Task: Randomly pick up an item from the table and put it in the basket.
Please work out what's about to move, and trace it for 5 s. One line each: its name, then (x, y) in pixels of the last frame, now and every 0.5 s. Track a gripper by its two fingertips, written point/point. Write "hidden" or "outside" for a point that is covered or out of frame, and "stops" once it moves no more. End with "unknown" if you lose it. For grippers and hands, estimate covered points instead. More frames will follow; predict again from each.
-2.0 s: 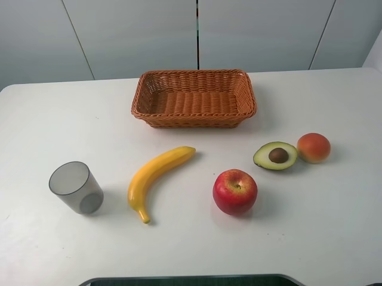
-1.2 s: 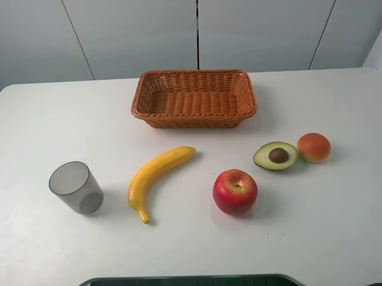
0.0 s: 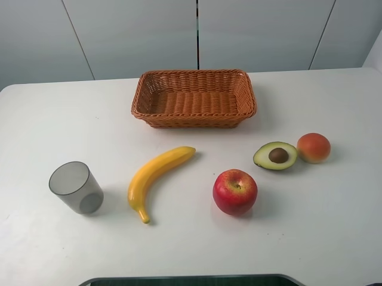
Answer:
yellow banana: (153, 175) (153, 175) (153, 175) (153, 175) (153, 175) (153, 175) (153, 175) (154, 175) (157, 175) (163, 175) (158, 170)
black robot gripper: outside outside outside (245, 147)/(303, 136) (155, 153)/(210, 146) (136, 150)/(188, 151) (135, 156)/(183, 160) (138, 162)/(181, 169) (144, 170)/(175, 176) (148, 172)/(167, 175) (140, 171)/(161, 171)

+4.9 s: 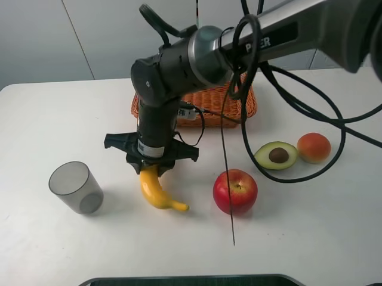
yellow banana: (155, 175) (168, 153) (183, 100) (196, 70) (204, 73) (203, 82) (199, 89) (195, 95) stops
black robot gripper: (138, 174)/(159, 176) (143, 159)/(165, 151) (152, 112)/(173, 110) (168, 89)/(184, 84) (180, 96)/(193, 87) (192, 102)/(212, 91) (207, 104)/(236, 91) (222, 106)/(260, 90) (277, 112)/(319, 98) (340, 119)/(381, 107) outside

